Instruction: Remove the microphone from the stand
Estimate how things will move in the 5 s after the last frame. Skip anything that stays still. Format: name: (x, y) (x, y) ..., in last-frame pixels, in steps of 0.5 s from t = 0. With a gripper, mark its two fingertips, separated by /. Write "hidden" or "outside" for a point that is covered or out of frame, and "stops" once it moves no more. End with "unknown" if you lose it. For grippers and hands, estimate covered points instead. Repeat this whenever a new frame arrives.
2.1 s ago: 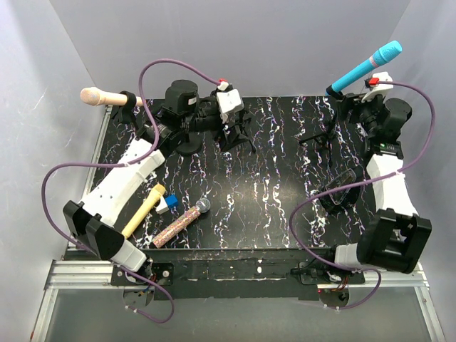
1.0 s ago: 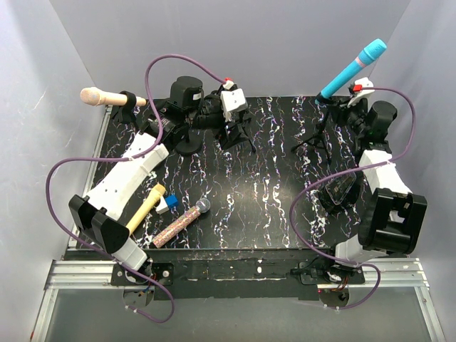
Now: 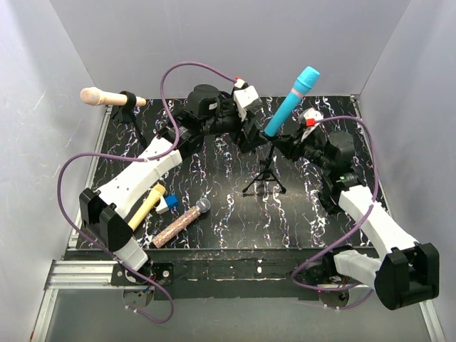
blue microphone: (290, 104) (282, 110) (281, 113) (279, 106) (281, 102) (280, 100) (279, 102) (279, 102) (277, 97) (282, 88) (288, 78)
black tripod microphone stand: (266, 171) (259, 175) (257, 172) (255, 169) (254, 168) (254, 166) (254, 166) (253, 166) stops
robot's left gripper: (255, 116)/(268, 141) (259, 113)/(272, 135) (271, 126)/(274, 133) (267, 123)/(271, 130) (270, 115)/(274, 121) (271, 118)/(275, 125) (270, 118)/(274, 124) (267, 119)/(271, 126) (260, 116)/(269, 130) (256, 125)/(261, 133) (246, 129)/(256, 145)
robot's right gripper: (273, 139)/(276, 136) (262, 147)/(265, 145) (256, 158)/(266, 149) (258, 157)/(259, 156) (260, 154)/(260, 154) (259, 163)/(259, 163) (262, 152)/(274, 141) (266, 113)/(278, 107) (265, 96)/(269, 95) (264, 94)/(269, 93) (275, 75)/(280, 72)

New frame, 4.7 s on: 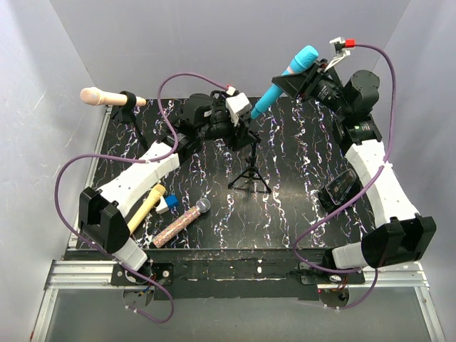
blue microphone: (286, 81) (291, 76) (288, 79) (284, 74) (215, 98) (188, 168) (186, 192) (188, 197) stops
robot's left gripper: (249, 128)/(256, 139) (253, 101)/(266, 121) (272, 99)/(277, 109) (267, 96)/(271, 104) (191, 98)/(198, 108) (168, 189)/(172, 196) (170, 198)/(174, 204) (171, 203)/(178, 211) (181, 183)/(191, 195) (189, 154)/(201, 172) (199, 144)/(210, 162)
robot's right gripper: (274, 78)/(279, 76) (279, 73)/(284, 70) (274, 81)/(277, 76) (264, 88)/(271, 77) (273, 132)/(283, 117) (273, 137)/(284, 125) (272, 142)/(282, 132) (272, 152)/(281, 141) (272, 157)/(280, 144) (262, 147)/(266, 131) (240, 151)/(242, 139)

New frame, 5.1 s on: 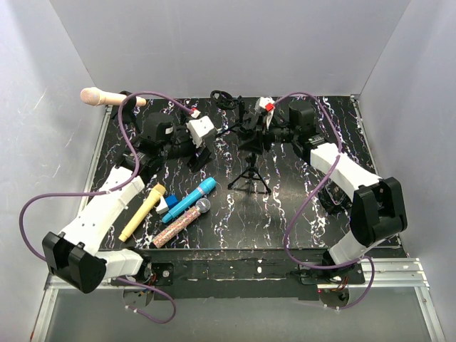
robot's left gripper: (202, 141)/(212, 158) (221, 148)/(227, 163) (244, 151)/(246, 165) (250, 156)/(250, 161) (252, 150)/(253, 151) (238, 141)/(244, 152) (240, 159)/(242, 176) (247, 151)/(248, 164) (251, 156)/(251, 165) (253, 155)/(252, 165) (254, 159)/(253, 165)
robot's right gripper: (239, 146)/(240, 139) (243, 133)/(249, 130) (241, 137)/(247, 134) (241, 137)/(246, 135) (250, 144)/(255, 137) (243, 146)/(246, 142) (244, 141)/(247, 139) (244, 139)/(248, 137) (246, 137)/(250, 136) stops

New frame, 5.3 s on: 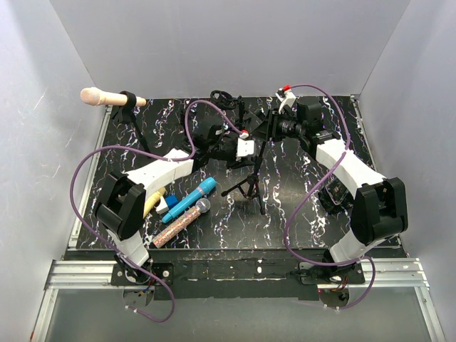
black tripod microphone stand: (252, 167) (252, 162) (251, 160) (248, 163) (246, 163) (248, 177) (249, 186) (250, 191) (252, 187) (265, 172) (287, 144)
robot's left gripper: (256, 157)/(255, 164) (255, 154)/(257, 158) (255, 154)/(256, 154) (249, 148)/(253, 152) (240, 153)/(240, 169) (234, 152)/(235, 167) (213, 152)/(220, 168) (208, 155)/(216, 170) stops
robot's right gripper: (250, 134)/(255, 133) (254, 131)/(259, 129) (255, 143)/(260, 138) (251, 143)/(255, 138) (245, 137)/(248, 132) (240, 155)/(241, 149) (241, 172)/(245, 155) (246, 173)/(249, 155) (242, 182)/(246, 168) (251, 164)/(256, 158) (288, 120)/(295, 116)

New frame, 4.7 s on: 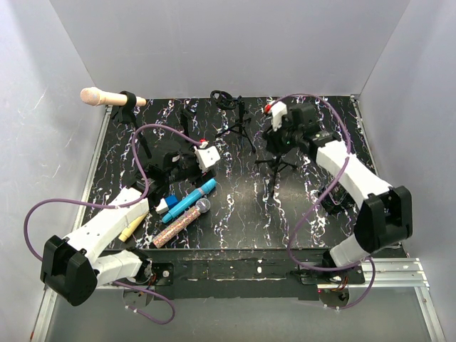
black tripod microphone stand: (275, 161) (298, 131) stops
beige microphone: (112, 98) (112, 98) (112, 98) (111, 97) (116, 89) (126, 95) (138, 100) (160, 100) (188, 98) (234, 95) (248, 94)
black round-base microphone stand: (141, 138) (141, 138) (141, 138) (141, 138) (143, 135) (149, 139) (160, 147) (176, 152) (194, 156) (222, 149) (231, 149)
robot's left gripper: (208, 157)/(216, 173) (200, 154)/(210, 174) (136, 140)/(164, 156) (97, 125)/(128, 125) (114, 112)/(135, 115) (122, 114)/(135, 116) (138, 123)/(148, 124) (152, 125)/(160, 128) (180, 120)/(187, 124) (222, 112)/(228, 119) (234, 111)/(240, 117)
robot's right gripper: (267, 148)/(273, 143) (292, 113)/(300, 110) (300, 100)/(318, 96) (301, 93)/(321, 89) (293, 102)/(311, 95) (284, 108)/(301, 100) (281, 109)/(298, 101) (280, 110)/(297, 102) (280, 117)/(295, 108) (273, 120)/(285, 109) (260, 122)/(268, 108)

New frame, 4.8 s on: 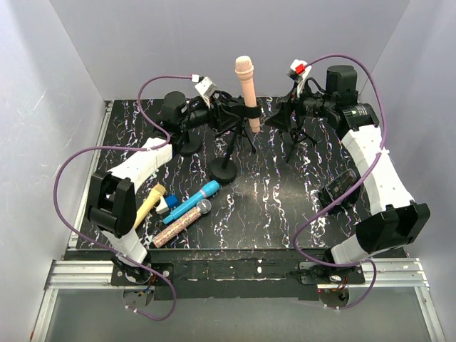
beige microphone: (249, 93) (247, 95) (230, 101) (229, 103) (226, 104) (226, 104) (228, 105) (229, 106) (229, 104) (230, 105) (230, 86)
black round-base microphone stand: (231, 148) (231, 150) (227, 155) (227, 156) (227, 156) (227, 156) (227, 156) (227, 157) stops
robot's left gripper: (234, 110)/(240, 117) (233, 112)/(239, 118) (213, 111)/(227, 126) (209, 108)/(221, 127) (208, 108)/(220, 126) (216, 110)/(225, 125) (222, 115)/(227, 130) (223, 121)/(226, 134) (223, 121)/(226, 133) (224, 120)/(228, 133) (226, 126)/(228, 131)
robot's right gripper: (265, 121)/(274, 107) (248, 119)/(256, 105) (233, 119)/(235, 109) (229, 123)/(232, 106) (214, 108)/(219, 90) (209, 104)/(212, 96) (212, 107)/(214, 99) (213, 108)/(214, 100) (212, 106)/(214, 98) (213, 107)/(214, 99) (215, 109)/(216, 101)

